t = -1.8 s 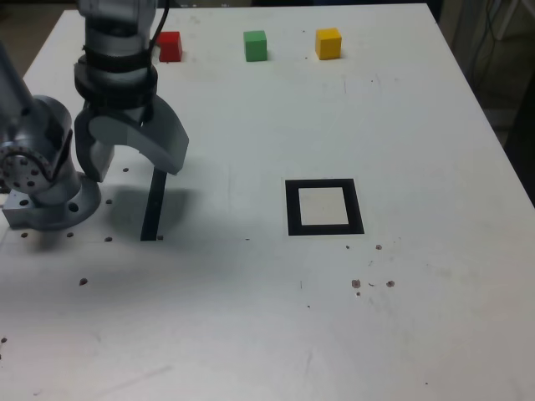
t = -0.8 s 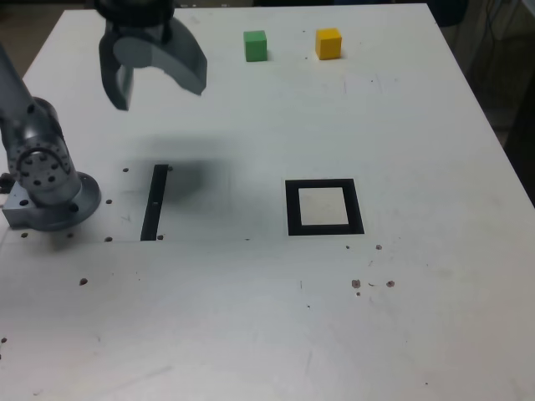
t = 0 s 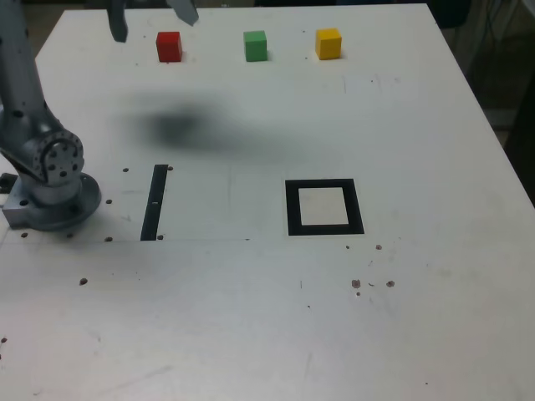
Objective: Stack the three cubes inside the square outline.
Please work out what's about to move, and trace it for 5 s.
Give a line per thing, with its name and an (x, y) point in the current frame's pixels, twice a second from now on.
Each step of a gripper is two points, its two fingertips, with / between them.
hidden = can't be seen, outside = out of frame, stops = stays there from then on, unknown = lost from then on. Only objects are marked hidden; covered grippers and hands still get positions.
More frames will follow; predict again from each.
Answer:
red cube: (169, 47) (169, 47) (169, 47) (169, 47) (169, 47) (169, 47) (169, 47) (170, 47) (173, 48) (176, 27) (187, 24)
gripper: (186, 43)/(122, 35) (178, 20)/(119, 10) (176, 29)/(122, 18) (190, 42)/(138, 32) (195, 53)/(145, 45) (196, 60)/(151, 52) (184, 59)/(153, 54) (181, 56)/(160, 53) (179, 54)/(165, 53) (183, 27)/(169, 27) (194, 25)/(178, 22)

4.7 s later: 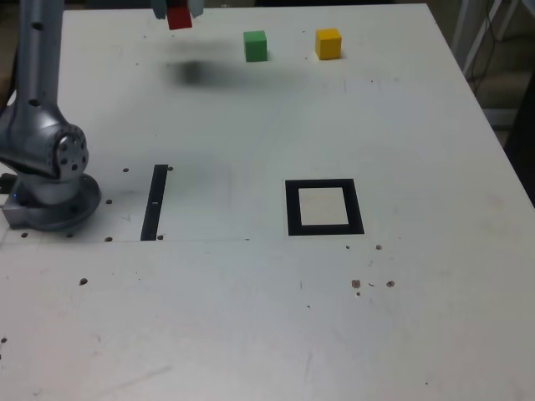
red cube: (178, 13) (192, 32) (222, 70) (262, 114) (293, 149) (312, 171) (320, 186) (324, 197) stops
gripper: (185, 19)/(171, 18) (200, 40)/(184, 37) (229, 80)/(212, 75) (269, 122)/(251, 117) (298, 159)/(279, 155) (316, 181)/(297, 177) (323, 197)/(302, 193) (352, 209)/(308, 199) (369, 211)/(299, 193) (370, 166)/(298, 150) (341, 83)/(274, 73)

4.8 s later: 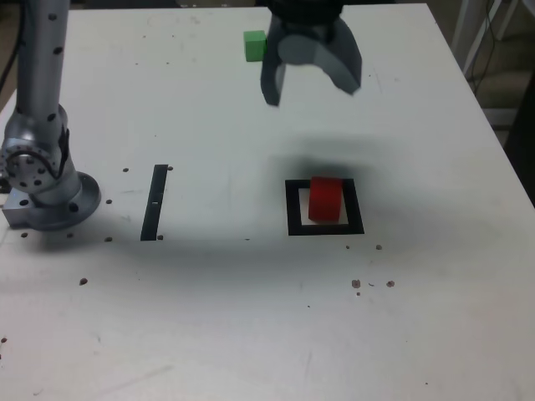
yellow cube: hidden hidden (329, 43) (329, 43) (329, 43) (329, 43) (329, 43) (331, 39) (334, 32) (337, 25) (337, 28)
gripper: (349, 112)/(279, 100) (352, 55)/(286, 48) (362, 29)/(300, 24) (354, 22)/(298, 17) (343, 35)/(292, 31) (345, 60)/(299, 55) (348, 55)/(305, 52) (340, 57)/(308, 55) (328, 53)/(312, 53) (336, 45)/(321, 45) (352, 30)/(333, 28)

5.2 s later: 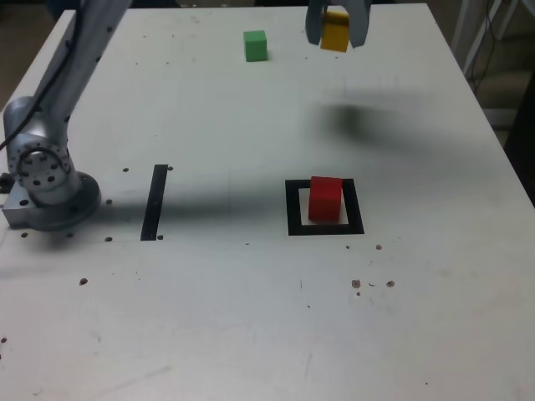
yellow cube: (335, 32) (298, 75) (307, 128) (314, 155) (320, 166) (327, 174) (331, 175) stops
gripper: (345, 45)/(326, 42) (311, 91)/(289, 86) (310, 144)/(286, 141) (325, 173)/(302, 168) (336, 182)/(311, 178) (373, 192)/(311, 182) (377, 180)/(300, 169) (355, 109)/(279, 102) (329, 16)/(261, 16) outside (264, 15)/(213, 9)

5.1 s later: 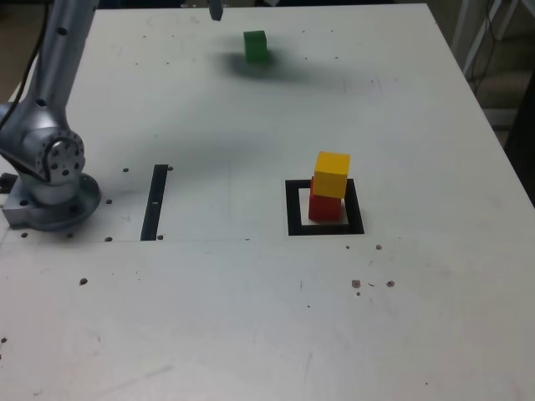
green cube: (256, 46) (256, 46) (256, 46) (255, 46) (254, 46) (255, 48) (273, 27) (300, 10) (302, 48) (306, 87) (316, 119)
gripper: (267, 19)/(217, 14) (271, 42)/(224, 36) (272, 52)/(236, 48) (270, 62)/(238, 57) (270, 53)/(242, 49) (260, 57)/(244, 55) (278, 35)/(264, 33) (307, 19)/(291, 17) (304, 52)/(286, 48) (317, 100)/(296, 95) (325, 137)/(305, 131)

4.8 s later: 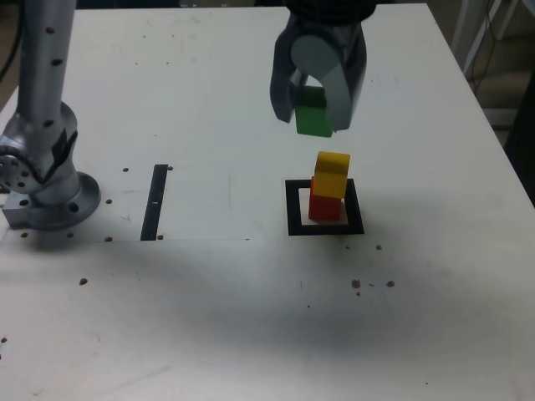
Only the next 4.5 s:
green cube: (314, 111) (318, 131) (326, 146) (327, 149) (329, 152) stops
gripper: (324, 125)/(303, 119) (327, 145)/(307, 138) (335, 159)/(315, 151) (349, 169)/(311, 155) (376, 176)/(309, 150) (381, 158)/(304, 131) (322, 114)/(240, 92) (231, 135)/(156, 107) (217, 162)/(142, 147) (192, 182)/(119, 165)

